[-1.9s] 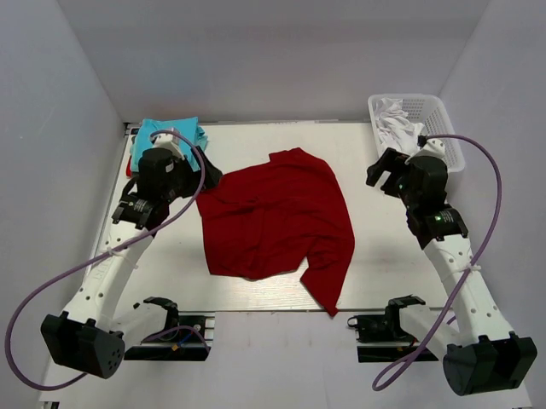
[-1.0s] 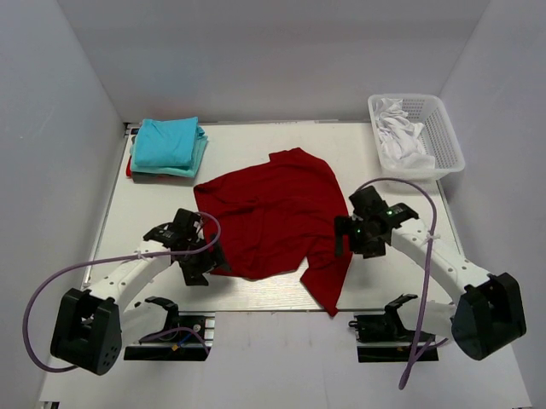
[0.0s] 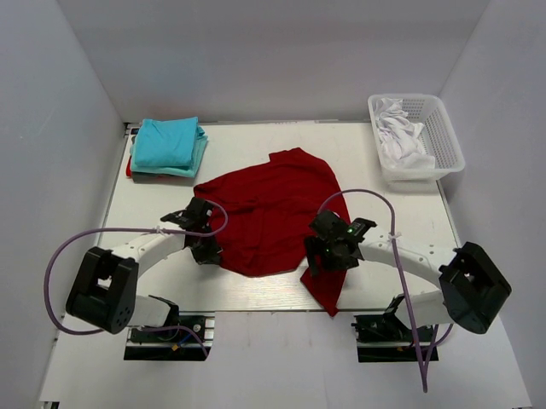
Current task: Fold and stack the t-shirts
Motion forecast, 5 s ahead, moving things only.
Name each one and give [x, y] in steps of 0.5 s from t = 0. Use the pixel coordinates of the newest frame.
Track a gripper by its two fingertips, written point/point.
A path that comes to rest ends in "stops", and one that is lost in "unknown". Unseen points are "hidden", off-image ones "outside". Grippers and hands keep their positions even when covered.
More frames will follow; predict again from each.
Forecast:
red t-shirt: [277, 222] [272, 230] [270, 233] [270, 233] [270, 233] [266, 235] [257, 239] [255, 239] [255, 239] [262, 234] [289, 216]
robot's left gripper: [218, 261]/[218, 261] [213, 289]/[213, 289] [200, 271]/[225, 259] [238, 213]/[255, 208] [246, 218]/[246, 218] [218, 232]/[218, 232] [179, 247]/[190, 244] [184, 227]/[211, 217] [206, 232]/[231, 227] [212, 217]/[237, 214] [248, 180]/[271, 179]
robot's right gripper: [314, 273]/[339, 269] [306, 241]/[332, 238] [307, 225]/[333, 223] [313, 217]/[339, 217] [318, 220]/[344, 222] [317, 223]/[343, 225] [316, 225]/[342, 226] [309, 225]/[334, 223] [292, 205]/[316, 201] [312, 195]/[319, 196] [354, 192]/[354, 192]

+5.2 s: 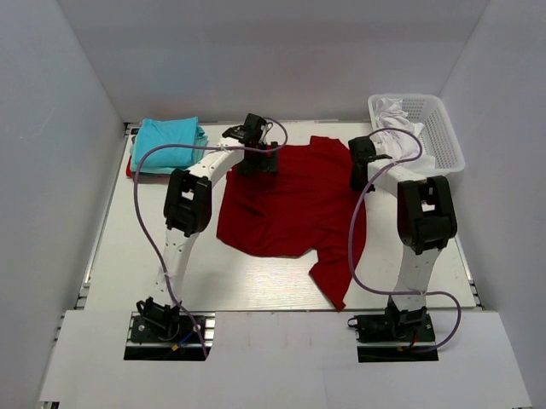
red t-shirt: [298, 210] [298, 210] [298, 210] [298, 210] [297, 210] [292, 213] [287, 217] [283, 220] [282, 219] [283, 208] [284, 205]
robot's left gripper: [251, 176]/[274, 175] [233, 196]/[259, 196] [239, 214]/[255, 215] [248, 223]/[252, 223] [244, 214]/[244, 214] [215, 250]/[215, 250] [195, 259]/[222, 249] [207, 265]/[230, 255] [218, 260]/[218, 260] [227, 208]/[227, 208] [206, 207]/[232, 198]
robot's right gripper: [359, 190]/[362, 191] [330, 177]/[354, 177] [329, 198]/[353, 198] [332, 201]/[356, 202] [335, 206]/[359, 206] [336, 209]/[360, 210] [340, 219]/[365, 221] [335, 254]/[359, 256] [336, 271]/[346, 273] [341, 223]/[341, 223] [337, 215]/[362, 220]

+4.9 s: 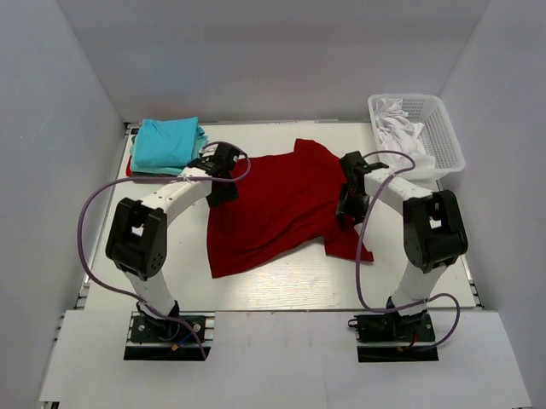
red t-shirt: [284, 205] [285, 205] [285, 205] [285, 204] [286, 204] [291, 197] [296, 167] [307, 151] [308, 188] [311, 247] [298, 243]
robot's left gripper: [218, 204]/[230, 200] [197, 258]/[223, 246] [205, 278]/[223, 270] [226, 271]/[226, 271] [223, 269]/[223, 269] [227, 235]/[227, 235] [205, 133]/[205, 133] [148, 89]/[148, 89] [66, 111]/[66, 111] [89, 122]/[89, 122] [181, 137]/[181, 137]
robot's right gripper: [342, 221]/[354, 224] [351, 225]/[377, 233] [356, 236]/[382, 245] [359, 252]/[385, 261] [364, 249]/[379, 254] [367, 230]/[367, 230] [411, 134]/[411, 134] [507, 58]/[507, 58] outside outside [420, 110]/[420, 110]

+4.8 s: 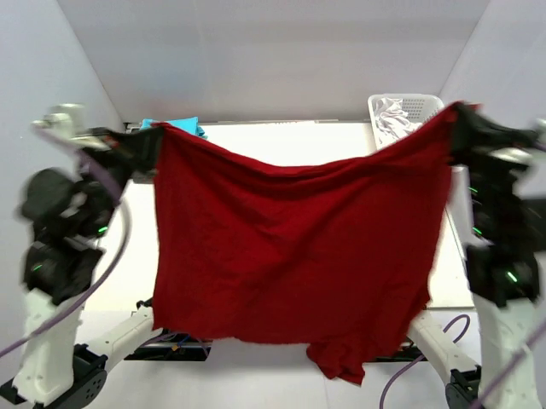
red t-shirt: [303, 247] [288, 235] [283, 228] [283, 228] [283, 230] [283, 231] [281, 232] [277, 236] [276, 238] [277, 235] [276, 222]
robot's left gripper: [161, 123]/[161, 123] [198, 148]/[198, 148] [212, 133]/[212, 133] [216, 132]/[219, 131] [215, 124]/[238, 116] [221, 173]/[244, 166] [216, 210]/[239, 201] [200, 248]/[223, 235] [201, 207]/[223, 194] [206, 182]/[228, 173] [213, 167]/[234, 159]
robot's right gripper: [459, 99]/[459, 99] [386, 123]/[386, 123] [371, 119]/[371, 119] [361, 116]/[361, 116] [343, 113]/[368, 112] [357, 187]/[383, 194] [348, 213]/[371, 221] [327, 215]/[349, 219] [316, 207]/[338, 209] [319, 194]/[342, 196] [321, 180]/[344, 181]

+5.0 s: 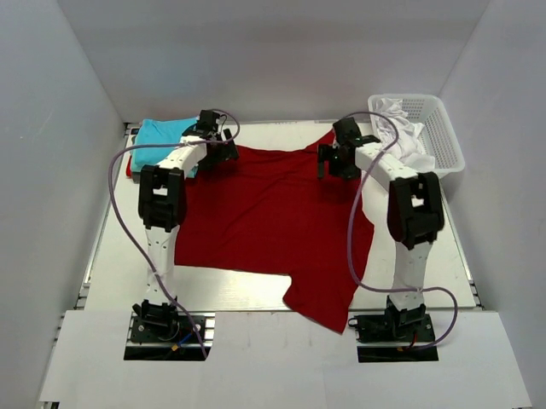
red t-shirt: [276, 222] [277, 220] [277, 220] [276, 220] [269, 218] [264, 218] stops
robot's left gripper: [214, 168]/[236, 160] [227, 184]/[249, 177] [210, 210]/[235, 202] [203, 210]/[228, 202] [200, 211]/[226, 204] [197, 217]/[223, 209] [205, 217]/[230, 209] [214, 215]/[238, 207] stops
robot's right gripper: [321, 178]/[344, 179] [347, 203]/[372, 208] [353, 207]/[374, 213] [355, 210]/[355, 210] [333, 196]/[333, 196] [277, 202]/[280, 201] [295, 197]/[320, 197] [298, 206]/[316, 207] [310, 209]/[310, 209] [322, 207]/[335, 208] [298, 202]/[319, 204]

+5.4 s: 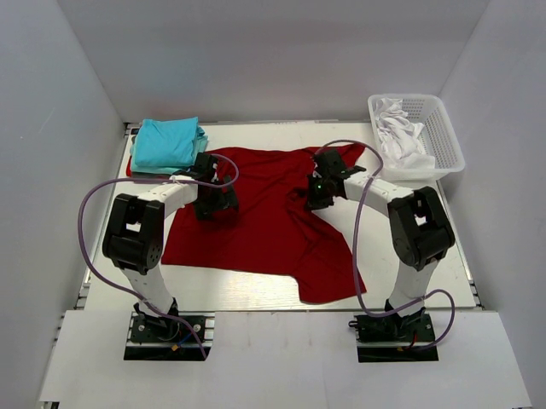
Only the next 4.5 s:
red t-shirt: [262, 218] [268, 217] [275, 217] stops
robot's left gripper: [212, 218]/[235, 210] [211, 218]/[234, 209] [209, 218]/[233, 209] [210, 217]/[233, 209] [221, 191]/[246, 185] [310, 157]/[333, 158] [350, 180]/[371, 183] [327, 186]/[350, 189] [256, 181]/[282, 181] [222, 200]/[247, 197]
robot's right gripper: [307, 208]/[307, 208] [348, 213]/[348, 213] [384, 237]/[384, 237] [370, 213]/[387, 224] [365, 218]/[386, 228] [372, 237]/[373, 237] [369, 256]/[369, 256] [370, 219]/[393, 234] [366, 195]/[385, 205] [368, 200]/[368, 200]

